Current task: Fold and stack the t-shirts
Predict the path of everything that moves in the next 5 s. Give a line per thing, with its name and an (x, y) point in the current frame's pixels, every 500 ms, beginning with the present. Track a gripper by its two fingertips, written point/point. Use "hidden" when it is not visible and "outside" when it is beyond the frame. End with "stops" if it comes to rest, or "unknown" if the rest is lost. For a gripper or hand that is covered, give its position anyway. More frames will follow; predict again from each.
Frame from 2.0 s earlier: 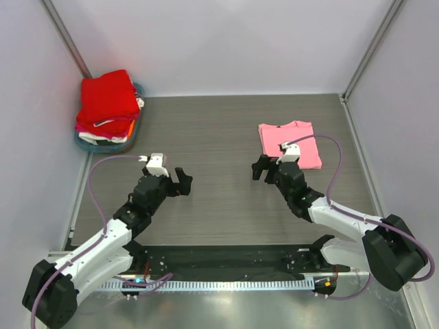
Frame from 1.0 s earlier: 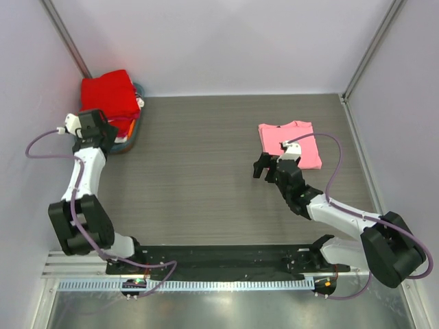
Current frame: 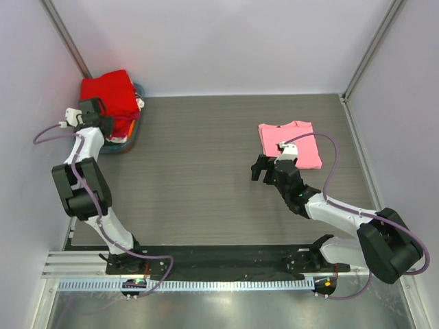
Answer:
red t-shirt with white label: (106, 117) (97, 137) (74, 141) (82, 139) (145, 129) (220, 109) (222, 156) stops
teal laundry basket: (110, 120) (111, 142) (109, 152) (106, 151) stops
folded red t-shirt: (109, 96) (113, 112) (121, 132) (122, 142) (118, 147) (115, 147) (112, 146) (105, 149) (100, 151) stops
pile of magenta and white shirts: (108, 113) (111, 132) (110, 149) (107, 153) (103, 152) (102, 152) (102, 152) (103, 154) (104, 155) (102, 154) (101, 154)
robot's left gripper: (109, 125)/(110, 125) (60, 100)/(60, 100) (47, 96)/(47, 96) outside (149, 52)/(149, 52) (171, 115)/(178, 99) (153, 144)/(171, 127) (161, 162)/(177, 150) (110, 168)/(114, 150) (153, 146)/(166, 132) (174, 168)/(191, 158)
robot's right gripper: (253, 167)/(274, 168) (252, 168)/(273, 169) (252, 168)/(273, 169) (252, 168)/(273, 169) (252, 168)/(273, 169) (255, 166)/(276, 167) (255, 165)/(276, 167) (255, 166)/(276, 168) (255, 167)/(276, 168) (258, 168)/(273, 169) (256, 159)/(259, 159)

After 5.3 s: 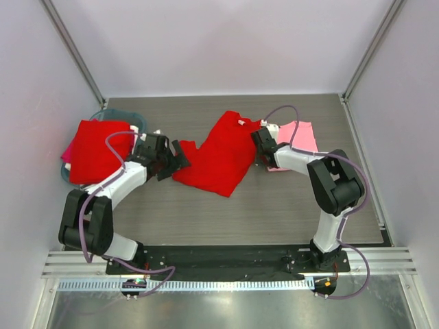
red t-shirt with white label: (222, 156) (222, 156) (231, 161) (244, 179) (246, 182) (246, 182) (245, 182) (240, 182) (211, 144) (204, 147) (197, 149)
folded pink t-shirt: (290, 146) (302, 140) stops
robot's left gripper: (172, 173)/(190, 164) (175, 175)/(192, 167) (192, 178)/(192, 178) (220, 197)/(239, 195) (201, 173)/(212, 168) (200, 160)/(210, 154) (210, 157)/(210, 157) (212, 131)/(212, 131) (198, 79)/(198, 79) (191, 86)/(192, 86) (173, 80)/(173, 79)
robot's right gripper: (263, 161)/(264, 161) (291, 155)/(291, 156) (276, 154)/(283, 156) (273, 155)/(282, 158) (265, 172)/(275, 173) (257, 204)/(268, 205) (243, 222)/(256, 219) (235, 216)/(256, 211) (214, 200)/(234, 193) (189, 197)/(211, 189) (216, 184)/(216, 184)

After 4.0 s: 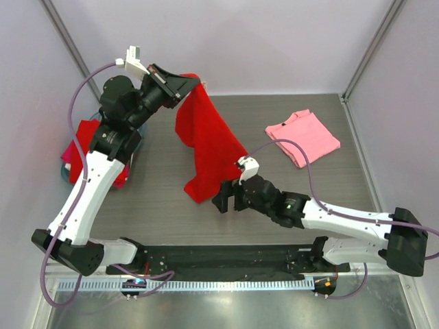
red t-shirt with white label: (211, 144) (204, 146) (197, 149) (207, 159) (200, 171) (212, 177) stops
robot's left gripper: (198, 79)/(198, 79) (191, 86)/(192, 86) (173, 80)/(173, 79) (148, 92)/(148, 92) (142, 109)/(142, 109) (166, 134)/(166, 134) (164, 133)/(180, 123) (157, 172)/(170, 164) (160, 194)/(169, 187) (164, 191)/(168, 187) (160, 194)/(167, 188)
robot's right gripper: (214, 200)/(234, 193) (189, 197)/(211, 189) (216, 184)/(216, 184) (246, 162)/(246, 162) (255, 162)/(255, 162) (262, 172)/(262, 172) (261, 171)/(276, 173) (256, 186)/(269, 186) (255, 189)/(267, 189) stops

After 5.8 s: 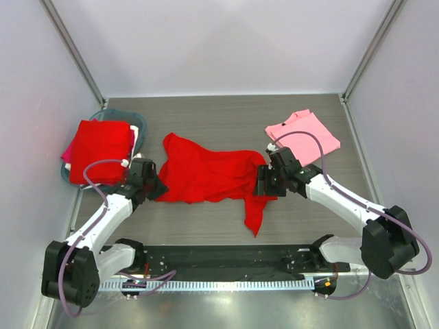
red t-shirt with white label: (213, 178) (213, 178) (213, 178) (213, 178) (213, 178) (213, 178) (213, 178) (213, 178) (213, 178) (213, 177) (205, 156)
robot's left gripper: (167, 189)/(167, 189) (164, 189)/(168, 186) (164, 193)/(170, 188) (163, 193)/(170, 189) (163, 193)/(169, 189) (163, 193)/(169, 189) (162, 197)/(171, 192) (165, 194)/(166, 193) (166, 186)/(166, 186) (169, 186)/(169, 186) (169, 149)/(169, 149)
robot's right gripper: (254, 194)/(266, 195) (250, 200)/(262, 199) (255, 195)/(266, 194) (249, 196)/(259, 195) (256, 196)/(258, 196) (258, 191)/(258, 191) (260, 188)/(260, 188) (260, 188)/(260, 188) (269, 180)/(269, 180) (270, 184)/(270, 184) (272, 166)/(272, 166)

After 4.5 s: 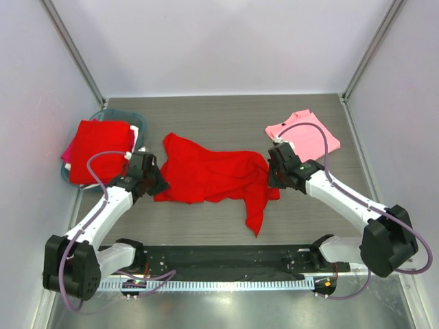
red t-shirt with white label: (213, 178) (206, 158) (197, 138) (203, 162) (212, 188) (215, 178) (218, 160) (221, 141) (220, 138) (218, 140) (219, 142)
robot's left gripper: (169, 186)/(169, 186) (171, 157)/(171, 156) (117, 60)/(117, 60) (24, 122)/(24, 122) (104, 31)/(104, 31) (125, 3)/(125, 3) (139, 46)/(139, 46) (141, 130)/(141, 130) (134, 175)/(134, 175) (143, 178)/(143, 178) (158, 163)/(158, 163)
robot's right gripper: (270, 184)/(270, 184) (272, 171)/(272, 171) (285, 94)/(285, 94) (351, 127)/(351, 127) (321, 103)/(321, 103) (303, 67)/(303, 67) (285, 105)/(285, 105) (280, 170)/(280, 170) (284, 181)/(284, 181) (287, 181)/(287, 181) (278, 152)/(278, 152)

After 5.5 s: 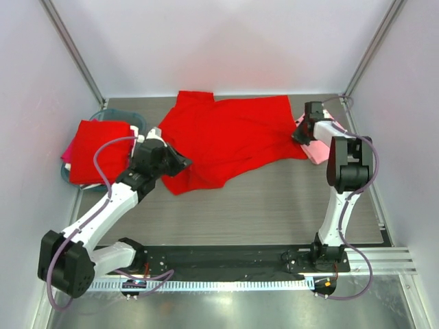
folded pink t-shirt: (319, 136) (330, 133) stops
robot's left gripper: (190, 160)/(190, 160) (162, 145)/(162, 145) (158, 160)/(158, 160) (166, 172)/(166, 172) (159, 177)/(159, 177) (160, 159)/(160, 159) (161, 139)/(161, 139) (169, 120)/(169, 120) (177, 108)/(177, 108) (180, 101)/(180, 101) (173, 106)/(173, 106)
robot's right gripper: (295, 142)/(295, 142) (282, 153)/(282, 153) (288, 174)/(288, 174) (305, 185)/(305, 185) (292, 199)/(292, 199) (293, 187)/(293, 187) (291, 175)/(291, 175) (290, 171)/(290, 171) (292, 168)/(292, 168) (298, 163)/(298, 163) (282, 161)/(282, 161)

